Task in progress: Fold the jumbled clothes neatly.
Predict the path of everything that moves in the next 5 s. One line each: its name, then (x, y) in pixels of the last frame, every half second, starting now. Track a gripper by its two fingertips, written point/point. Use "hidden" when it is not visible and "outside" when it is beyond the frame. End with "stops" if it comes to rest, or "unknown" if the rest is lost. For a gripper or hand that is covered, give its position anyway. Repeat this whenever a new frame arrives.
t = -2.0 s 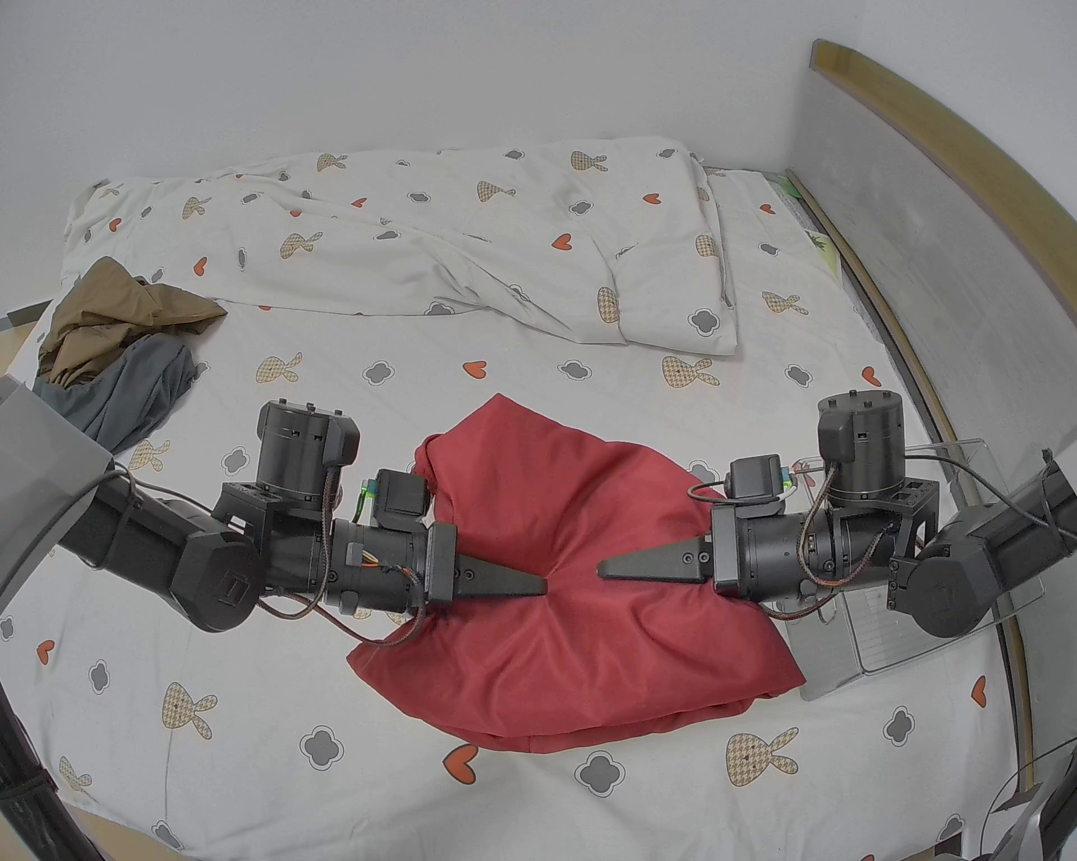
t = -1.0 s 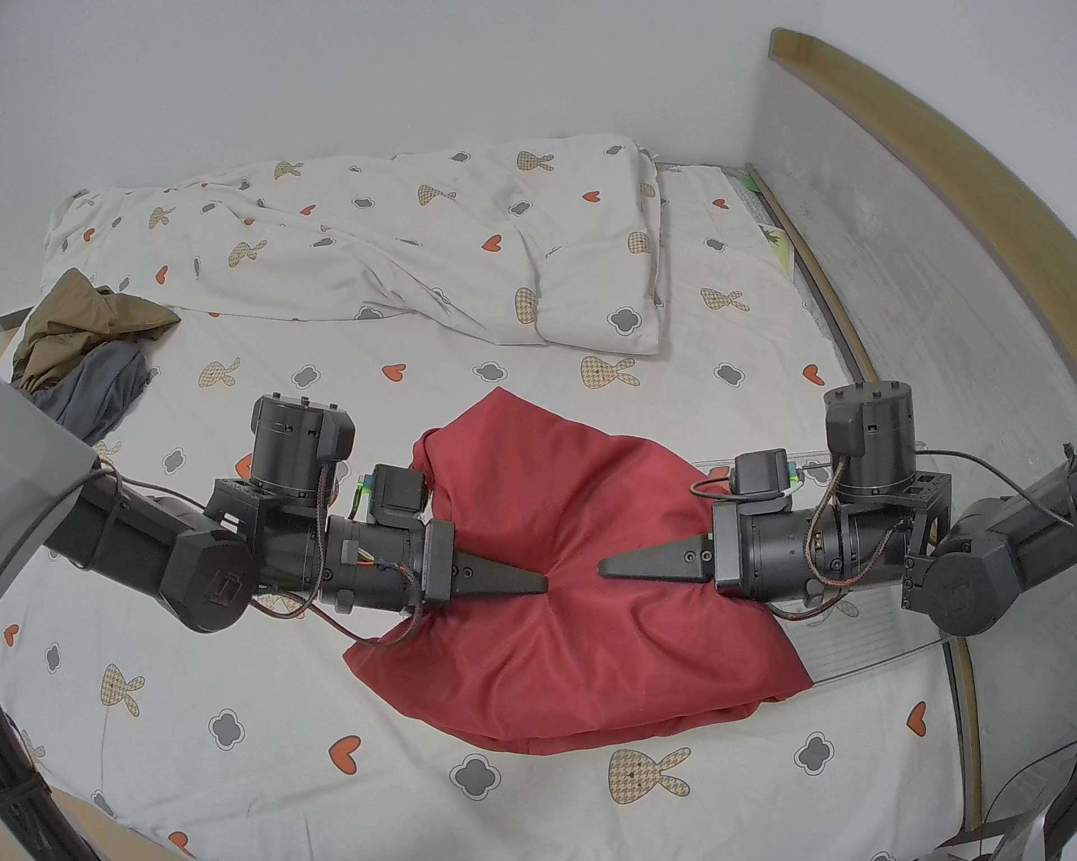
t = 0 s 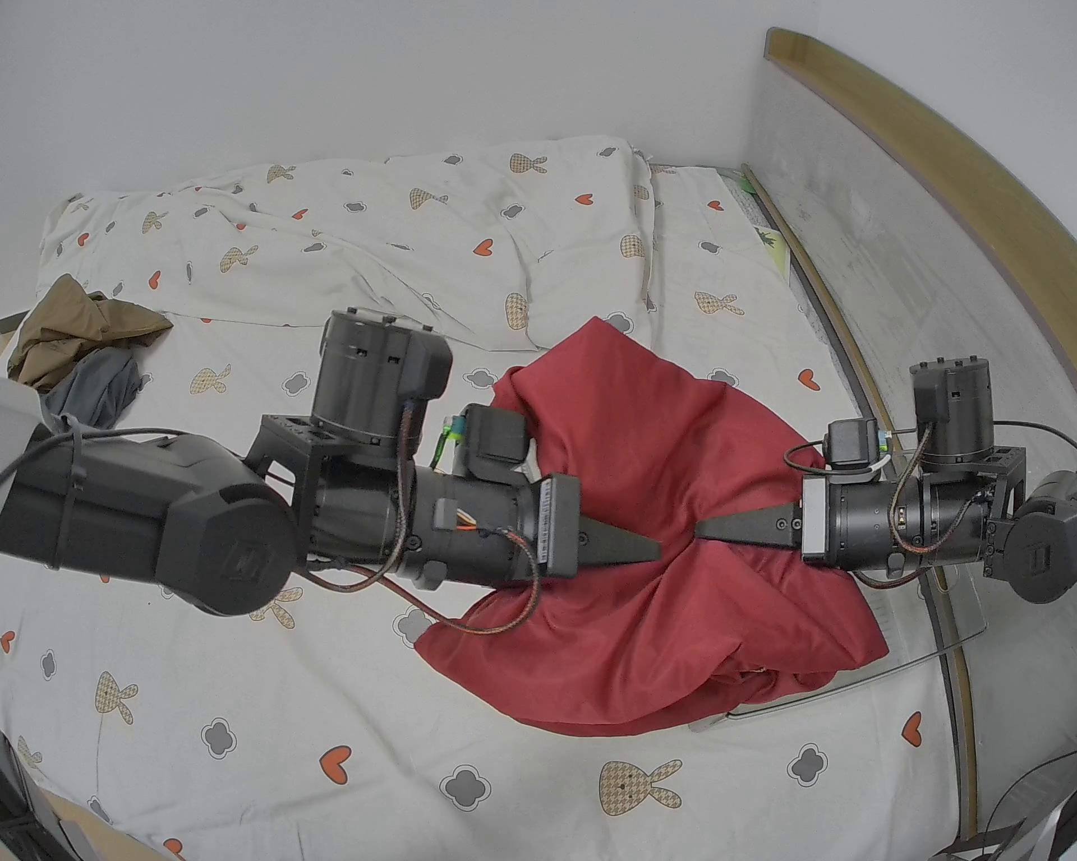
red folded garment: (656, 545) (730, 530) (757, 538) (779, 545) (780, 545) (781, 545) (778, 545) (777, 545) (776, 546) (773, 555) (770, 566)
gray storage basket: (818, 570) (818, 570) (818, 570) (818, 570) (818, 570) (818, 570) (820, 571) (807, 577) (785, 585) stops
robot's left gripper: (646, 548)/(658, 546) (731, 538)/(743, 536) (776, 546)/(788, 543) (774, 557)/(786, 555) (773, 557)/(785, 554) (772, 558)/(784, 555) (769, 555)/(781, 553) (769, 554)/(781, 552) (767, 558)/(779, 556) (767, 556)/(779, 554) (748, 563)/(759, 560)
robot's right gripper: (708, 517)/(714, 520) (778, 496)/(784, 501) (828, 504)/(832, 508) (835, 509)/(840, 513) (837, 509)/(841, 513) (838, 512)/(843, 516) (838, 511)/(843, 515) (838, 511)/(843, 515) (838, 513)/(843, 517) (842, 512)/(846, 516) (838, 526)/(843, 530)

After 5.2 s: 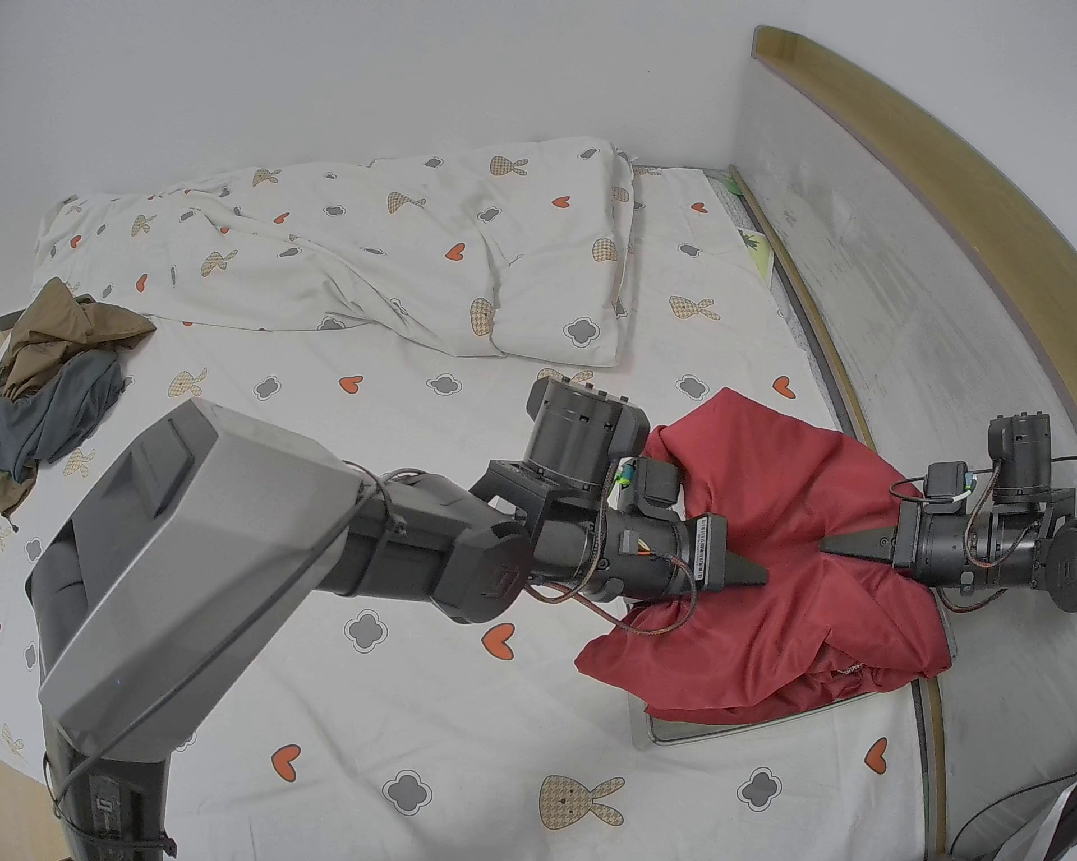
red folded garment: (769, 570) (769, 582) (745, 585) (703, 594) (703, 597) (703, 598) (700, 597) (695, 602) (695, 612) stops
gray storage basket: (781, 587) (779, 590) (759, 594) (717, 600) (708, 602) stops
robot's left gripper: (744, 569)/(755, 567) (739, 584)/(749, 582) (715, 589)/(726, 586) (671, 596)/(681, 594) (668, 593)/(685, 589) (643, 595)/(718, 581) (630, 569)/(719, 567) (568, 547)/(672, 568) (567, 478)/(679, 496) (655, 530)/(761, 546) (634, 575)/(723, 587)
robot's right gripper: (833, 535)/(838, 540) (833, 542)/(839, 546) (815, 554)/(821, 558) (787, 577)/(794, 580) (779, 588)/(788, 591) (756, 578)/(803, 594) (756, 576)/(805, 592) (756, 575)/(805, 591) (800, 522)/(856, 540) (770, 535)/(821, 547) (703, 603)/(761, 617)

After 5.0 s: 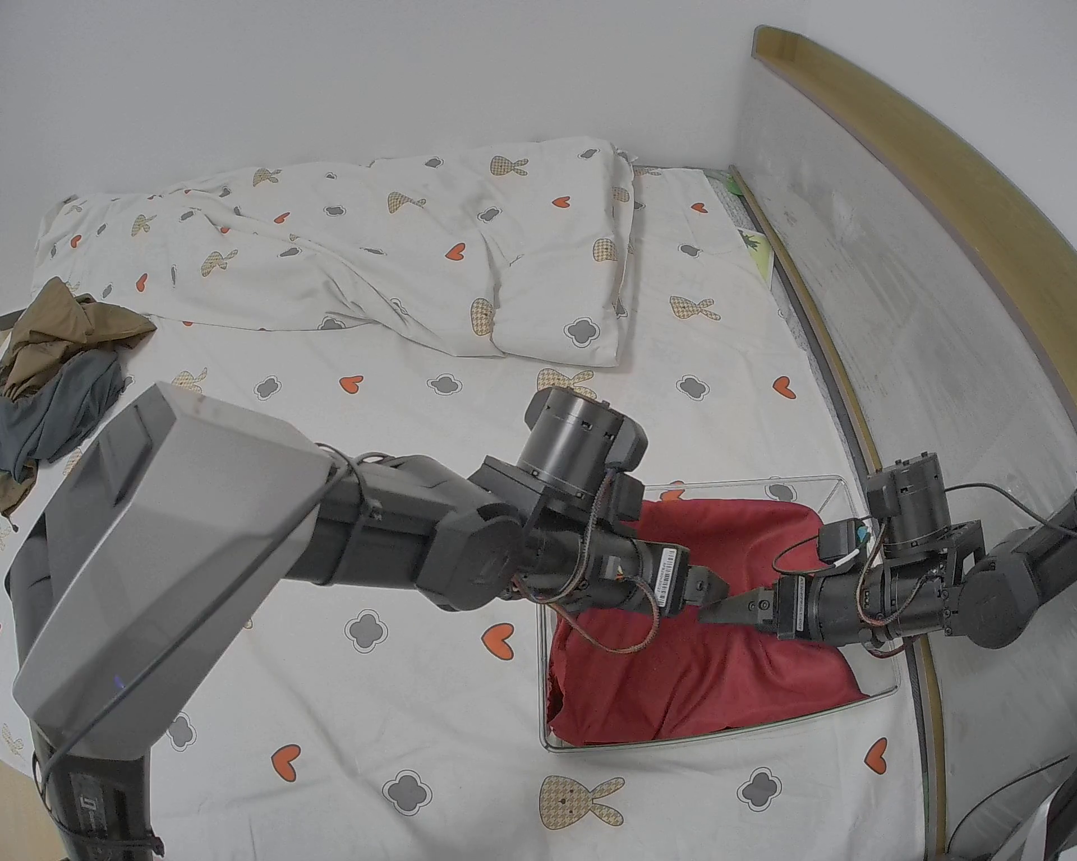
robot's left gripper: (634, 575)/(723, 587) (618, 571)/(705, 581) (631, 539)/(730, 548) (510, 553)/(624, 559) (274, 681)/(360, 744) (125, 766)/(203, 825) (61, 778)/(128, 799) (34, 739)/(108, 778) (50, 722)/(126, 766) stops
robot's right gripper: (703, 603)/(761, 617) (726, 581)/(789, 596) (738, 540)/(798, 557) (822, 535)/(869, 538) (895, 660)/(945, 620) (926, 759)/(978, 706) (947, 772)/(999, 715) (970, 767)/(1023, 703) (999, 738)/(1055, 687) (1014, 720)/(1071, 681) (1014, 721)/(1071, 681)

